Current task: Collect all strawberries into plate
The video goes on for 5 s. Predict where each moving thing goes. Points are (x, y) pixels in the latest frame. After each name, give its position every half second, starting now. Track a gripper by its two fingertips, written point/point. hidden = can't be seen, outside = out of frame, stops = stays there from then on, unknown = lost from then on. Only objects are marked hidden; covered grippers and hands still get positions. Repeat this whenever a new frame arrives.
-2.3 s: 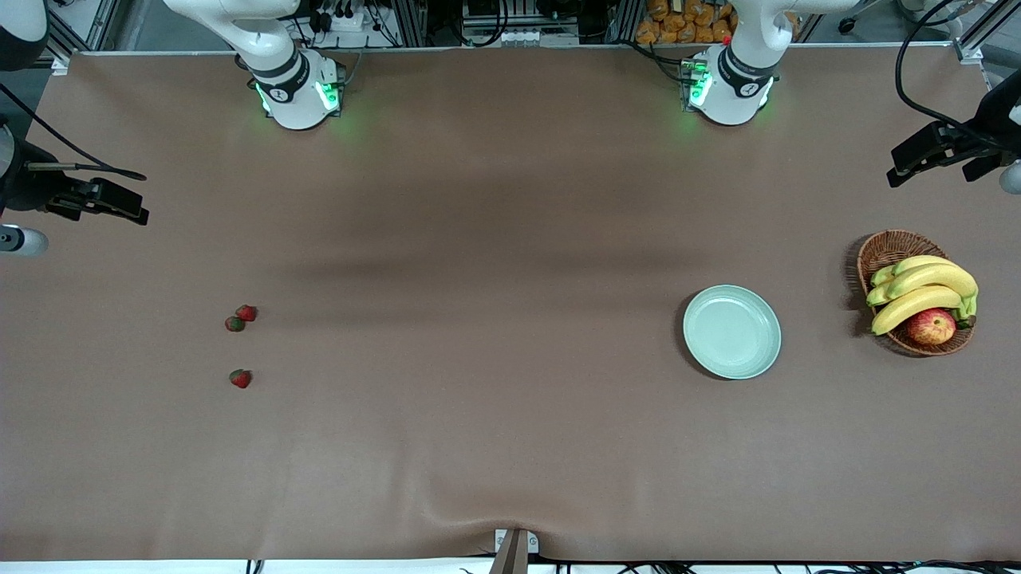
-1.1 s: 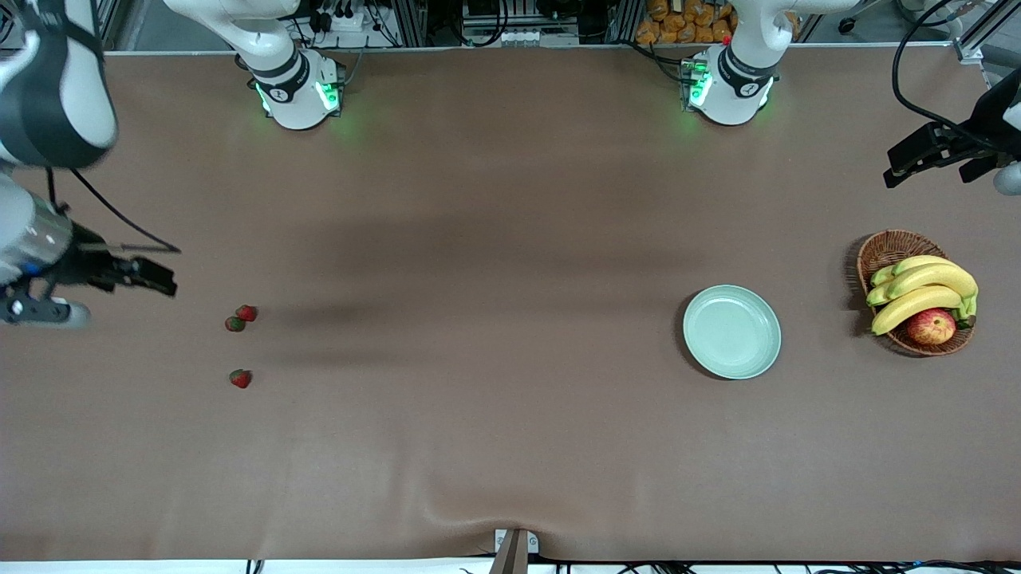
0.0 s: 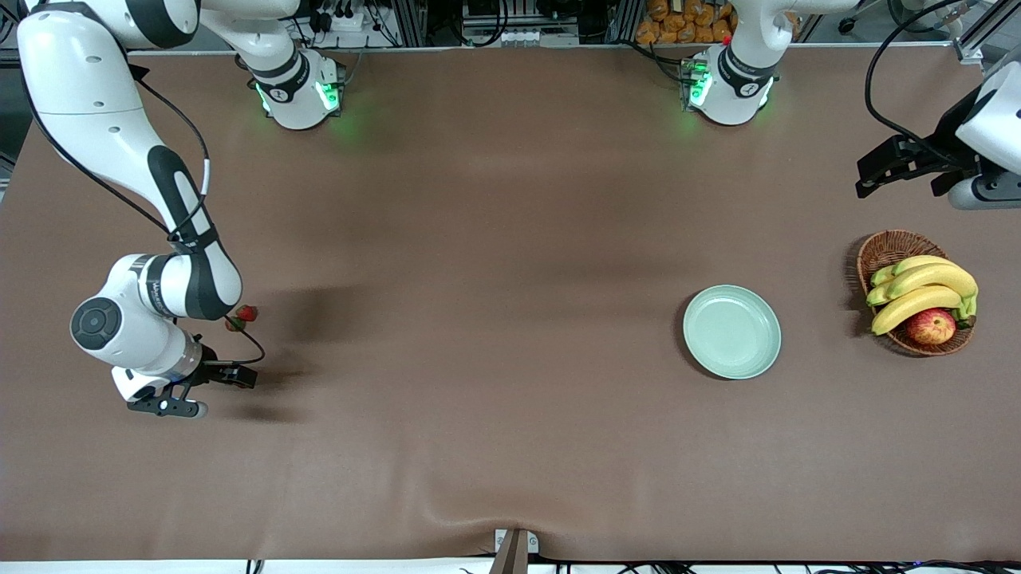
red strawberry: (241, 378) (241, 380) (241, 382) (256, 392) (391, 357) (514, 318) (531, 315) (532, 314) (533, 318) (522, 324) hidden
robot's left gripper: (861, 193)/(931, 189) (847, 193)/(918, 191) (831, 203)/(901, 202) (824, 201)/(894, 202) (819, 209)/(887, 209) (818, 213)/(885, 213) (796, 236)/(858, 235) (679, 281)/(732, 273) (562, 308)/(605, 290) (527, 331)/(565, 313) (517, 321)/(547, 308)
robot's right gripper: (209, 379)/(250, 384) (218, 376)/(253, 381) (232, 378)/(248, 379) (244, 394)/(258, 395) (404, 363)/(417, 366) (513, 313)/(526, 313) (521, 321)/(542, 326) (448, 343)/(481, 358) (294, 349)/(332, 366) (226, 336)/(259, 359) (204, 318)/(237, 341)

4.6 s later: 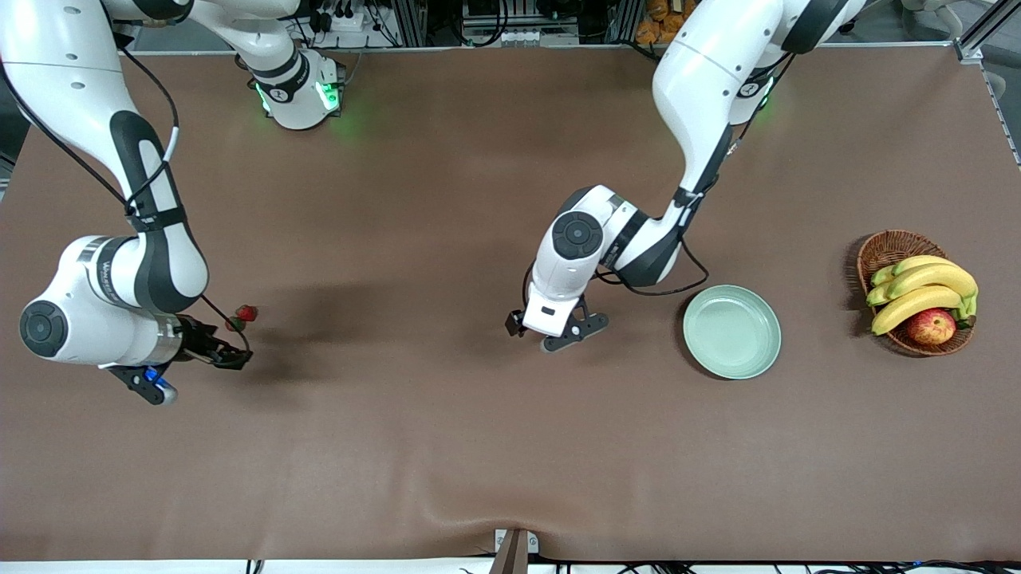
red strawberry: (520, 325) hidden hidden hidden hidden hidden hidden hidden hidden (742, 361) (741, 359)
robot's left gripper: (523, 332)/(560, 314) (517, 320)/(545, 307) (525, 323)/(545, 315) (529, 329)/(542, 324) (594, 342)/(608, 334) (679, 325)/(695, 318) (758, 314)/(774, 309) (759, 317)/(773, 314) (738, 336)/(768, 330) (680, 341)/(721, 329) (625, 328)/(665, 314)
robot's right gripper: (217, 332)/(250, 356) (204, 316)/(237, 339) (201, 318)/(235, 341) (209, 318)/(236, 335) (218, 320)/(235, 331) (229, 331)/(238, 338) (276, 358)/(285, 366) (424, 344)/(432, 353) (508, 322)/(517, 329) (542, 319)/(552, 324) (505, 335)/(530, 353)

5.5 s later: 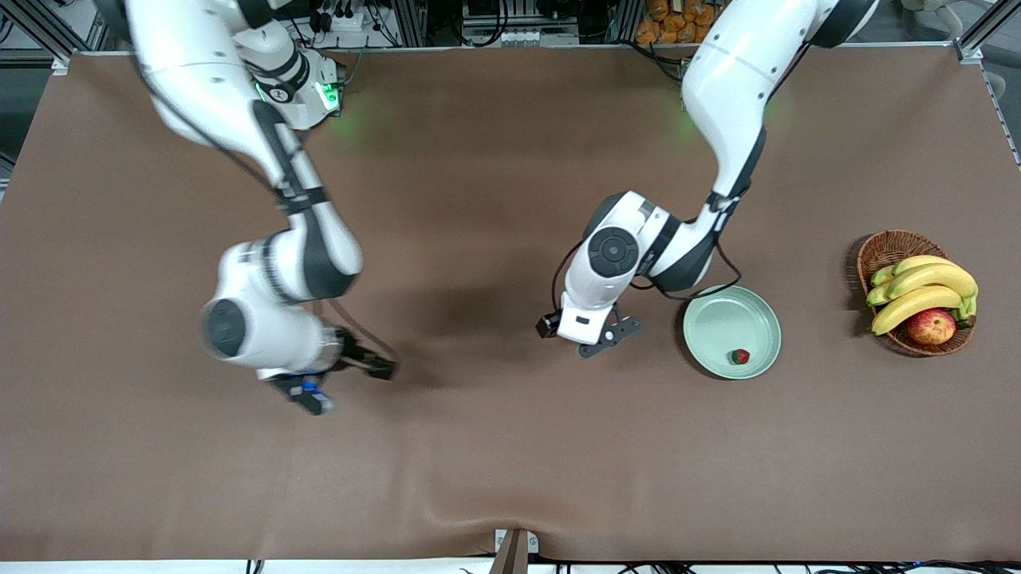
red strawberry: hidden (249, 312) (249, 312) (249, 312) (250, 313) (296, 331) (431, 337) (483, 339) (534, 342) (558, 354) (560, 360)
robot's left gripper: (553, 331)/(589, 310) (546, 339)/(575, 323) (542, 336)/(565, 323) (548, 341)/(560, 333) (637, 339)/(652, 333) (725, 320)/(741, 317) (737, 327)/(768, 322) (731, 319)/(780, 310) (674, 309)/(718, 299) (618, 327)/(658, 309) (563, 369)/(600, 352)
robot's right gripper: (361, 345)/(396, 367) (251, 330)/(290, 345) (201, 319)/(241, 322) (218, 315)/(256, 318) (235, 315)/(256, 315) (280, 338)/(293, 338) (428, 343)/(440, 346) (527, 334)/(536, 339) (540, 332)/(552, 339) (497, 360)/(519, 379) (378, 352)/(414, 369)

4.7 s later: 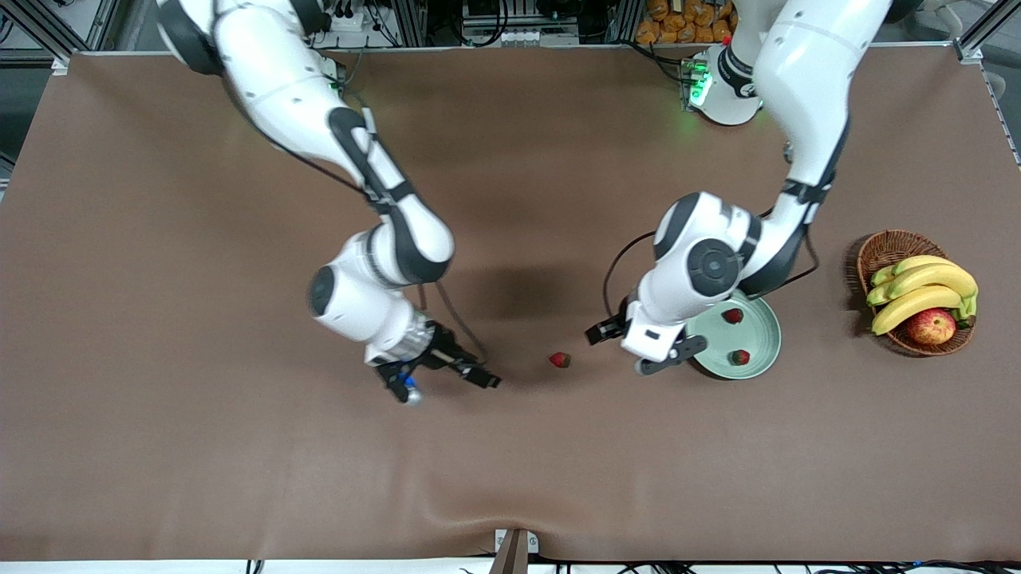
red strawberry: (560, 360) (560, 360) hidden (558, 360) (558, 360) (558, 360) hidden hidden hidden (716, 335) (709, 320)
robot's left gripper: (596, 339)/(635, 321) (557, 378)/(592, 362) (539, 370)/(575, 356) (544, 359)/(574, 347) (546, 357)/(569, 348) (550, 358)/(571, 351) (555, 360)/(570, 354) (573, 370)/(587, 365) (684, 342)/(700, 340) (724, 331)/(740, 332) (740, 335)/(786, 333)
robot's right gripper: (473, 362)/(496, 382) (329, 339)/(371, 355) (187, 287)/(235, 297) (86, 250)/(144, 254) (48, 242)/(113, 247) (76, 246)/(136, 249) (64, 245)/(127, 249) (73, 241)/(134, 245) stops

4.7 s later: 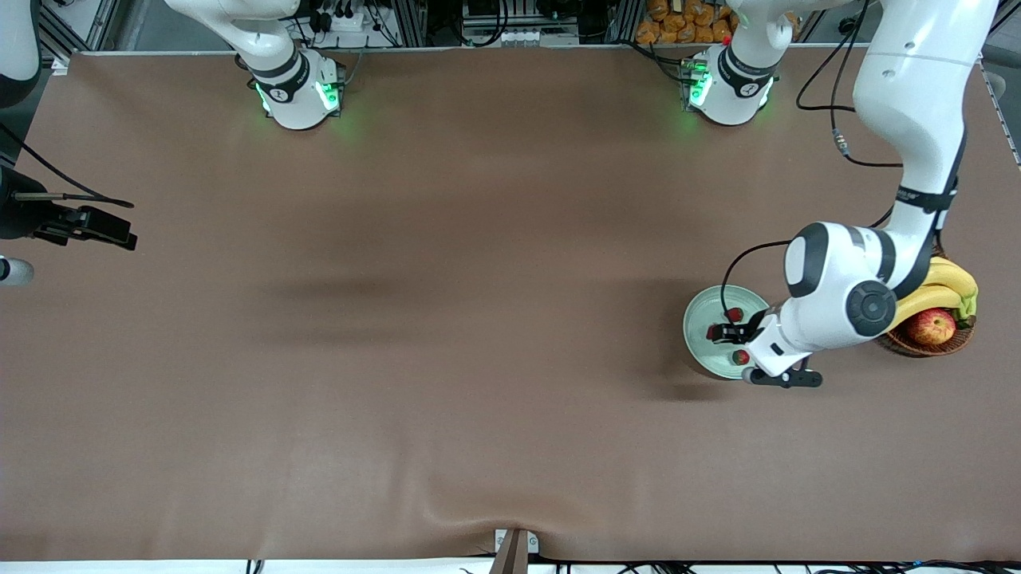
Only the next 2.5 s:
red strawberry: (713, 333) (706, 308) stops
robot's left gripper: (720, 336)/(750, 337) (776, 307)/(830, 304) (849, 255)/(915, 249) (873, 220)/(946, 212) (871, 210)/(944, 203) (882, 195)/(954, 186)

